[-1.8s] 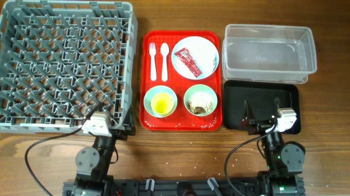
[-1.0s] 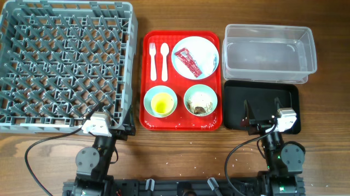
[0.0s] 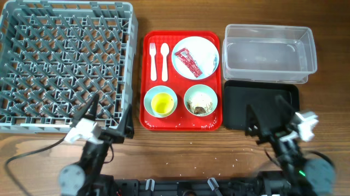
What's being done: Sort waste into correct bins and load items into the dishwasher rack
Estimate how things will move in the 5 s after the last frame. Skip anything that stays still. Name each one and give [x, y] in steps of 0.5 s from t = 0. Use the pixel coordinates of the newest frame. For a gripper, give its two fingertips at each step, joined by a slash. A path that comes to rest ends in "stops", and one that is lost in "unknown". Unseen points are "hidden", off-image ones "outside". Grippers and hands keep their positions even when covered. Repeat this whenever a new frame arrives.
yellow cup: [162, 103] [162, 103] [162, 103] [165, 99] [190, 93] [214, 90] [187, 83] [161, 81] [153, 84] [153, 82] [124, 86]
robot's left gripper: [97, 94]/[129, 104] [97, 92]/[130, 94] [96, 101]/[128, 102] [90, 118]/[124, 119] [90, 118]/[124, 119] [132, 86]/[155, 83] [155, 77]/[151, 78] [154, 81]/[152, 85] [161, 86]/[160, 90] [158, 85]/[158, 87] [141, 85]/[149, 86]
robot's right gripper: [251, 104]/[279, 96] [247, 94]/[274, 93] [164, 100]/[183, 97] [174, 97]/[176, 97] [179, 89]/[180, 89] [224, 86]/[224, 86] [198, 67]/[198, 66] [164, 78]/[164, 77] [155, 79]/[155, 78] [155, 79]/[156, 77] [197, 67]/[205, 61]

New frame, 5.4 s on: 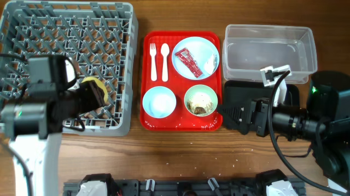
yellow cup: [94, 90] [104, 106] [108, 112] [108, 117] stops
red wrapper: [188, 62] [188, 62] [188, 62] [188, 62] [188, 62] [189, 63] [250, 51] [244, 54] [243, 54] [241, 58] [242, 55]
crumpled white napkin: [211, 64] [211, 64] [211, 64] [211, 64] hidden [211, 64] [211, 64] hidden hidden [248, 53] [251, 61]
robot's left gripper: [83, 102]/[101, 95] [94, 109]/[110, 103] [90, 115]/[117, 102] [79, 92]/[114, 81] [65, 105]/[102, 95] stops
robot's right gripper: [218, 108]/[235, 104] [220, 109]/[237, 106] [220, 108]/[238, 107] [207, 110]/[225, 106] [181, 60]/[196, 58] [190, 64]/[192, 64] [250, 39]/[259, 41] [191, 55]/[204, 53] [207, 66]/[208, 66] [243, 39]/[259, 44] [209, 86]/[229, 87]

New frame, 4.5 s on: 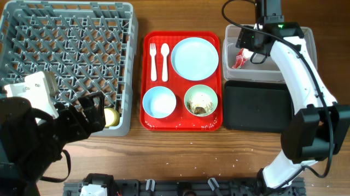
crumpled white napkin: [248, 53] [251, 61] [253, 65] stops
green bowl: [201, 100] [201, 100] [201, 100] [217, 100] [236, 100] [238, 96] [241, 94] [234, 99] [221, 104] [209, 104] [200, 104]
rice and food scraps: [200, 104] hidden hidden hidden hidden [247, 112] [245, 111] [244, 108] stops
robot's right gripper: [241, 41]/[258, 45] [203, 92]/[222, 92] [180, 101]/[188, 99] [192, 104]/[193, 104] [231, 101]/[231, 101] [239, 93]/[239, 93] [246, 87]/[246, 87] [244, 91]/[244, 91] [202, 110]/[202, 110] [185, 104]/[199, 101] [242, 105]/[271, 101]

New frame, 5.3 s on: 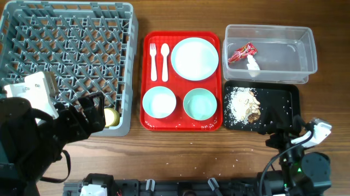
white plastic fork: [153, 62] [153, 62] [153, 62] [153, 62] [153, 62] [155, 63] [136, 62] [122, 71] hidden hidden [122, 71]
white plastic spoon: [165, 62] [165, 62] [165, 62] [165, 62] [165, 62] [165, 62] [165, 62] [165, 62] [158, 63] [140, 67] [122, 71]
robot's left gripper: [65, 105]/[102, 96] [65, 105]/[102, 96] [66, 105]/[103, 96] [148, 70]/[169, 70] [145, 60]/[157, 58] [155, 62]/[155, 62] [125, 59]/[126, 59] [142, 54]/[152, 54] [164, 62]/[165, 62] [160, 67]/[160, 67] [110, 57]/[125, 57]
robot's right gripper: [269, 106]/[295, 115] [248, 100]/[275, 98] stops

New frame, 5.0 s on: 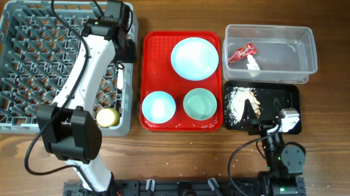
green bowl: [200, 104] [200, 104] [200, 104] [200, 104] [200, 104] [200, 104] [200, 104] [200, 104] [194, 104] [166, 93] [132, 79]
light blue bowl: [159, 107] [154, 103] [142, 91] [119, 73] [91, 57] [96, 60] [105, 66] [113, 75] [114, 77] hidden hidden
robot's left gripper: [107, 57]/[128, 58] [138, 89]/[153, 89] [144, 109]/[144, 109] [95, 71]/[95, 71] [89, 61]/[89, 61] [87, 62]/[88, 62] [96, 70]/[111, 70] [181, 86]/[196, 87] [179, 104]/[189, 106] [168, 105]/[178, 106] [171, 105]/[172, 105]

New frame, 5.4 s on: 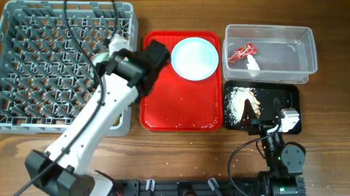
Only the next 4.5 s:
green bowl: [105, 68] [71, 67] [82, 70] [96, 75] [97, 76] [97, 76] hidden [97, 76] stops
light blue plate: [195, 59] [195, 59] [195, 59] [195, 59] [191, 68] [147, 70] [65, 51] [40, 51] [44, 44] [43, 50]
robot's left gripper: [95, 71]/[95, 71] [58, 68]/[58, 68] [76, 67]/[83, 68] [127, 62]/[148, 62] [169, 72]/[177, 71] [137, 62]/[137, 62] [44, 66]/[44, 66] [34, 56]/[34, 56] [40, 33]/[40, 33] [34, 21]/[34, 21]

